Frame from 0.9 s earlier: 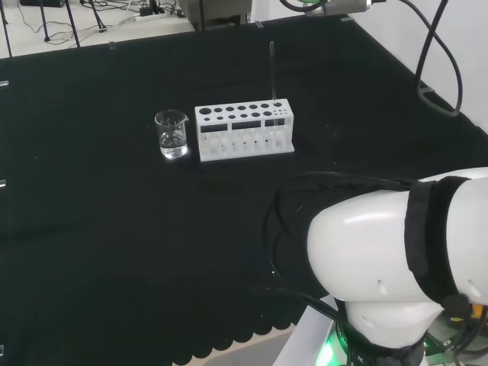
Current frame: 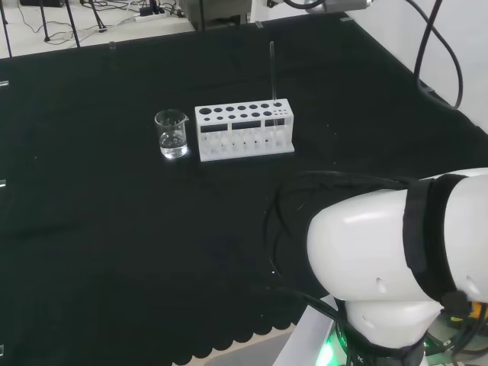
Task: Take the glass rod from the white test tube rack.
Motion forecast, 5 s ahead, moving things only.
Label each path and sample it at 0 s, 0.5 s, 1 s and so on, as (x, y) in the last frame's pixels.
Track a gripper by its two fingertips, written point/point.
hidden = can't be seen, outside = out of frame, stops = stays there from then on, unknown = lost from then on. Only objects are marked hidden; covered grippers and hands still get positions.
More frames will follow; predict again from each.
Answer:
robot gripper: outside outside outside outside outside (273, 14)/(268, 8) (273, 26)/(267, 20) (273, 39)/(267, 33) (272, 51)/(266, 45) (269, 56)/(264, 50) (270, 60)/(264, 53)

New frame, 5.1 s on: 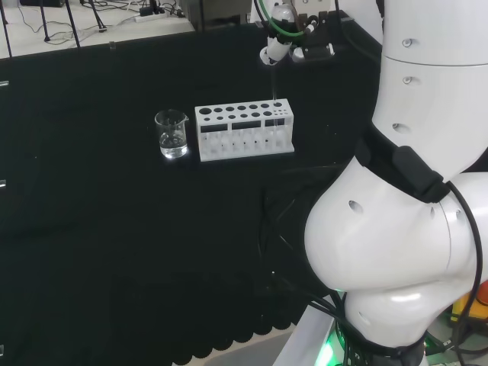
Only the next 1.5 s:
glass rod: (274, 94) (274, 94) (276, 94) (277, 76)
robot gripper: (271, 60)/(265, 54) (271, 62)/(264, 57) (278, 60)/(271, 57) (279, 41)/(272, 38)

